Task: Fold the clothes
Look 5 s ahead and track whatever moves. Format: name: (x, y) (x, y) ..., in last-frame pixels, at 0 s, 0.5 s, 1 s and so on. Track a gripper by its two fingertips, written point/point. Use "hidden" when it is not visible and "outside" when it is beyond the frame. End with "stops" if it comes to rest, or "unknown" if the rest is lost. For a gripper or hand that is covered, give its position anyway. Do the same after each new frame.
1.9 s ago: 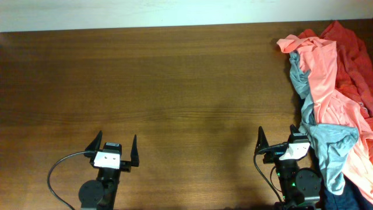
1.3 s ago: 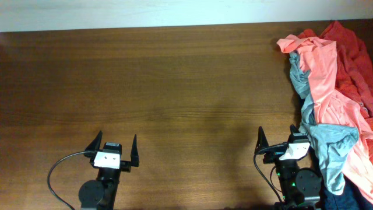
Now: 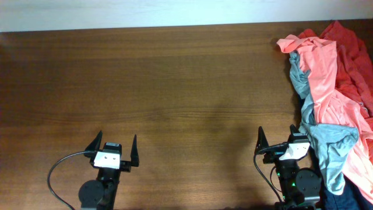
robot's left gripper: (101, 132)/(133, 135) (101, 132)/(133, 135) (101, 132)/(133, 135) (101, 132)/(133, 135) (101, 132)/(133, 136) (114, 132)/(143, 139) (115, 124)/(144, 131) (118, 99)/(147, 104) (124, 104)/(151, 108) stops
robot's right gripper: (260, 127)/(290, 126) (260, 127)/(290, 126) (260, 127)/(290, 126) (260, 127)/(290, 126) (258, 128)/(288, 125) (248, 133)/(272, 132) (249, 128)/(275, 124) (268, 108)/(300, 112) (273, 103)/(305, 113) (320, 91)/(346, 111) (312, 93)/(329, 108)

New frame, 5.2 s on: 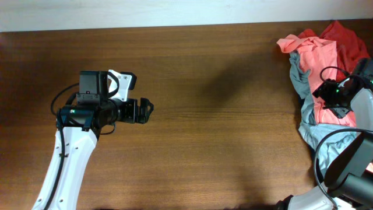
pink T-shirt: (336, 104) (336, 104) (336, 104) (336, 103) (336, 97) (327, 87) (295, 89) (229, 95) (189, 94) (193, 94) (193, 94)
light blue garment: (322, 128) (322, 128) (322, 128) (322, 127) (320, 118) (310, 113) (295, 116) stops
robot's left gripper: (125, 104)/(151, 107) (125, 103)/(151, 107) (125, 103)/(151, 107) (125, 104)/(151, 107) (125, 101)/(151, 105) (126, 97)/(152, 101) (126, 96)/(152, 100) (105, 78)/(135, 83) (104, 88)/(135, 94) (168, 91)/(188, 105) (183, 87)/(204, 97)
robot's right gripper: (316, 94)/(331, 107) (315, 100)/(324, 108) (313, 100)/(327, 113) (316, 109)/(319, 112) (343, 83)/(343, 83) (335, 45)/(336, 45) (319, 20)/(319, 20) (241, 18)/(241, 18) (204, 28)/(204, 28) (202, 31)/(202, 31) (206, 31)/(206, 31)

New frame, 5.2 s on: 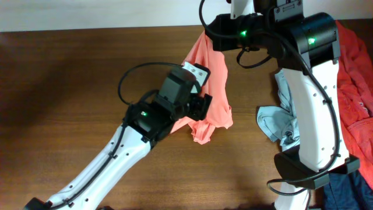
pink T-shirt: (193, 94) (193, 94) (192, 94) (181, 100) (171, 106) (170, 107) (168, 108) (178, 100) (185, 92) (176, 92) (170, 90)
robot's left gripper: (189, 88)/(209, 97) (191, 89)/(201, 93) (170, 85)/(170, 85) (131, 76)/(131, 76) (117, 75)/(117, 75) (115, 76)/(115, 76) (115, 78)/(115, 78) (115, 67)/(115, 67) (98, 69)/(98, 69) (51, 72)/(51, 72) (64, 69)/(64, 69)
robot's right gripper: (207, 31)/(207, 31) (207, 31)/(207, 31) (210, 31)/(210, 31) (221, 38)/(233, 38) (226, 82)/(245, 83) (223, 118)/(236, 121) (222, 130)/(222, 131) (248, 83)/(249, 83) (277, 52)/(277, 52) (302, 56)/(302, 56) (297, 64)/(297, 64)

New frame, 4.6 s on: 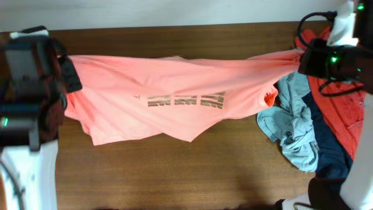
pink T-shirt: (173, 93) (170, 89) (176, 95) (182, 92) (182, 57) (181, 39) (177, 45) (177, 40) (183, 39) (191, 66) (191, 86)
robot's left gripper: (52, 71)/(52, 71) (64, 69)/(64, 69) (67, 78)/(67, 78) (62, 61)/(62, 61) (59, 11)/(59, 11) outside (85, 13)/(85, 13) outside outside (108, 68)/(110, 68) (101, 94)/(113, 93)
robot's right gripper: (301, 59)/(301, 60) (298, 64)/(298, 64) (307, 67)/(307, 67) (312, 60)/(312, 60) (307, 20)/(307, 20) (291, 14)/(292, 14) (284, 22)/(285, 22) (291, 0)/(291, 0) outside (278, 49)/(278, 49) (276, 53)/(278, 54)

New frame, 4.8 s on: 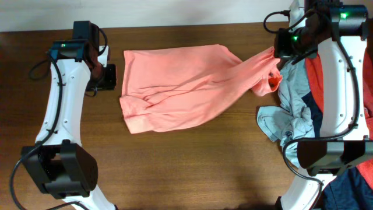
robot's left gripper: (100, 88)/(112, 87) (114, 112)/(126, 111) (125, 116)/(135, 115) (122, 112)/(132, 111) (124, 110)/(134, 109) (126, 109)/(133, 108) (125, 110)/(132, 109) (127, 108)/(129, 108) (124, 108)/(130, 108) (126, 108)/(132, 108) (129, 108)/(129, 108)

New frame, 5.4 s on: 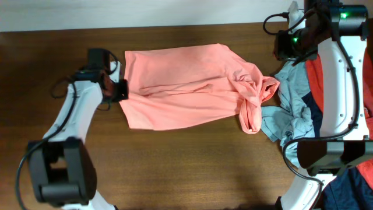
pink T-shirt: (194, 88) (182, 85) (182, 85) (182, 85) (182, 85) (182, 85) (182, 85) (183, 79) (185, 65) (187, 51) (182, 39)
robot's left gripper: (119, 95)/(119, 95) (95, 91)/(95, 91) (94, 91)/(94, 91) (95, 91)/(95, 91) (95, 91)/(95, 91) (95, 91)/(95, 91) (95, 91)/(95, 91) (89, 73)/(89, 73) (79, 54)/(79, 54) (63, 20)/(63, 20) outside
robot's right gripper: (273, 55)/(281, 55) (272, 65)/(280, 66) (276, 84)/(285, 85) (256, 117)/(264, 120) (237, 125)/(246, 127) (236, 130)/(243, 132) (239, 130)/(240, 130) (254, 96)/(254, 96) (301, 60)/(301, 60) (307, 30)/(308, 30) outside

